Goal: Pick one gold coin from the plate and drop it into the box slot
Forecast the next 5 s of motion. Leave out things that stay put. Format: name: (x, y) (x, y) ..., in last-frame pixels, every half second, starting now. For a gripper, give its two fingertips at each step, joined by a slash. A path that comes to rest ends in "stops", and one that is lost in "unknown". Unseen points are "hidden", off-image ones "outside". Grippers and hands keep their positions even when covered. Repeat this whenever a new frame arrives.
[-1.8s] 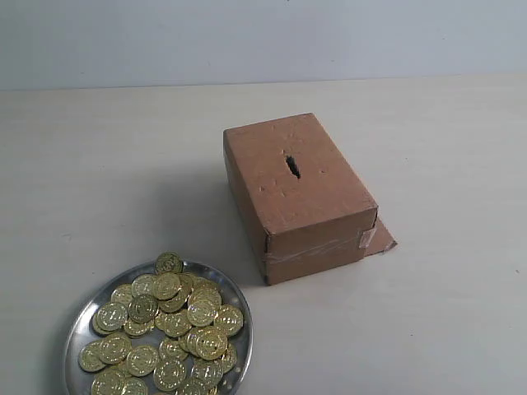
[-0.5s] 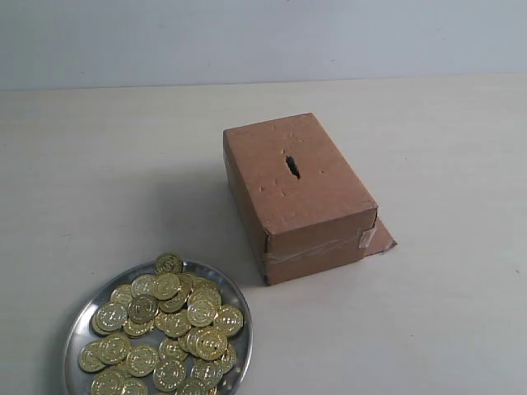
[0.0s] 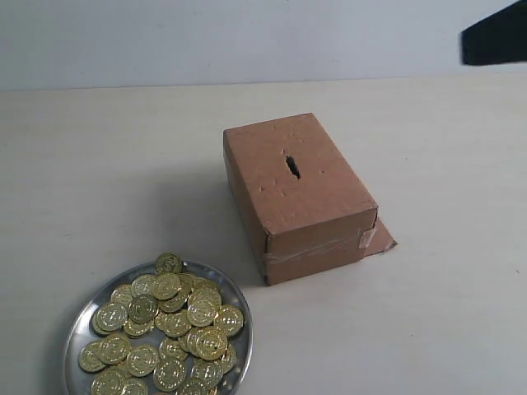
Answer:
robot's left gripper: outside (154, 230)/(154, 231) (185, 251)/(185, 251) (203, 272)/(202, 272) (228, 286)/(184, 308) (228, 300)/(184, 319) (229, 304)/(186, 323) (230, 302)/(189, 321) (228, 302)/(193, 318) (225, 304)/(196, 317) (232, 301)/(188, 320)
robot's right gripper: (456, 51)/(456, 51) (372, 132)/(372, 131) (380, 136)/(380, 136) (384, 178)/(384, 178) stops

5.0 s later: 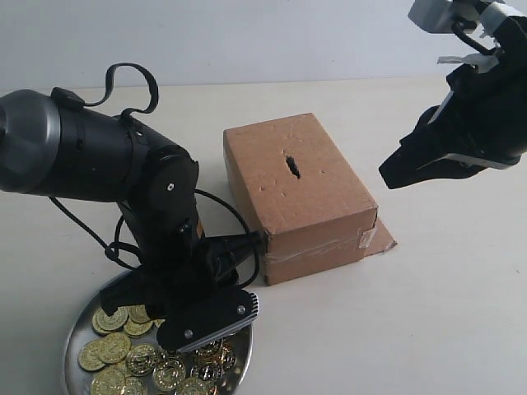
robot's left gripper: (232, 301)/(188, 320) (220, 308)/(191, 321) (229, 297)/(186, 316) (227, 302)/(187, 319) (227, 302)/(187, 319) (227, 305)/(188, 322) (227, 304)/(188, 321) (226, 304)/(191, 319) (231, 283)/(197, 302) (222, 202)/(199, 240) (191, 173)/(178, 220)
robot's right gripper: (384, 178)/(384, 178) (384, 178)/(384, 178) (383, 178)/(384, 178) (383, 178)/(384, 178) (383, 178)/(384, 178) (383, 178)/(384, 178) (383, 177)/(383, 177) (383, 177)/(383, 177) (382, 177)/(382, 177) (329, 168)/(329, 168) (267, 156)/(267, 156)

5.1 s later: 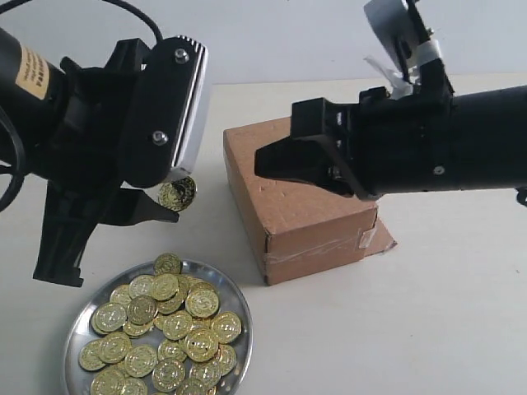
gold coin: (177, 193) (173, 189) (170, 184) (166, 179) (167, 175) hidden (174, 167) hidden hidden hidden hidden
robot's left gripper: (187, 170)/(175, 217) (177, 157)/(166, 207) (177, 158)/(166, 208) (177, 156)/(166, 207) (173, 150)/(164, 203) (180, 144)/(172, 197) (182, 140)/(175, 193) (145, 101)/(135, 195) (72, 149)/(73, 151) (50, 175)/(50, 176) (50, 175)/(50, 176)
robot's right gripper: (252, 162)/(253, 163) (187, 174)/(223, 190) (174, 145)/(213, 165) (155, 152)/(199, 168) (148, 152)/(192, 169) (133, 163)/(179, 178) (159, 167)/(162, 168) (210, 149)/(211, 149) (272, 134)/(273, 134) (294, 121)/(295, 121) (157, 129)/(158, 129)

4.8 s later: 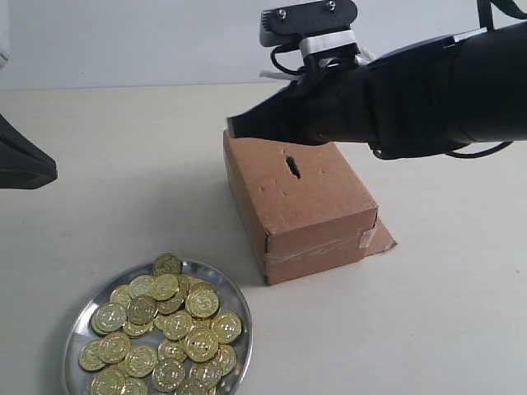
gold coin: hidden hidden (295, 153) (293, 159) (293, 158) (294, 158) (294, 162) (294, 165) hidden hidden hidden
robot's left gripper: (50, 175)/(50, 176) (50, 175)/(50, 176) (50, 175)/(50, 176) (50, 175)/(50, 176) (50, 175)/(50, 176) (50, 175)/(50, 176) (50, 175)/(50, 176) (50, 175)/(50, 176) (50, 169)/(50, 170) (15, 66)/(16, 67) (36, 226)/(37, 227)
robot's right gripper: (269, 119)/(270, 118) (203, 124)/(204, 124) (292, 154)/(293, 154) (290, 158)/(290, 158) (291, 157)/(292, 157) (292, 157)/(293, 157) (292, 157)/(293, 157) (289, 157)/(296, 156) (297, 132)/(301, 131) outside (522, 85)/(522, 85)

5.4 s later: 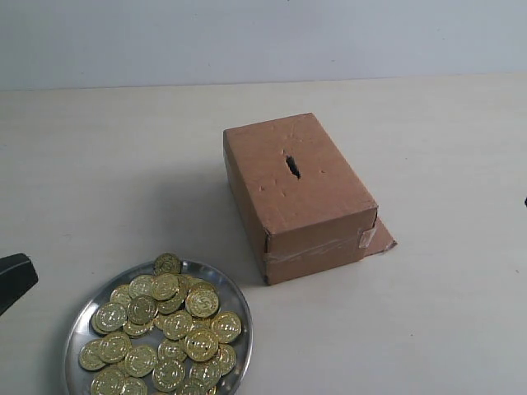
robot's left gripper: (38, 272)/(39, 272) (36, 269)/(36, 269) (41, 278)/(41, 279) (41, 279)/(42, 279) (41, 279)/(42, 279) (41, 279)/(42, 279) (41, 279)/(42, 279) (41, 279)/(42, 279) outside outside outside
robot's right gripper: outside outside (525, 221)/(525, 220) outside outside stops

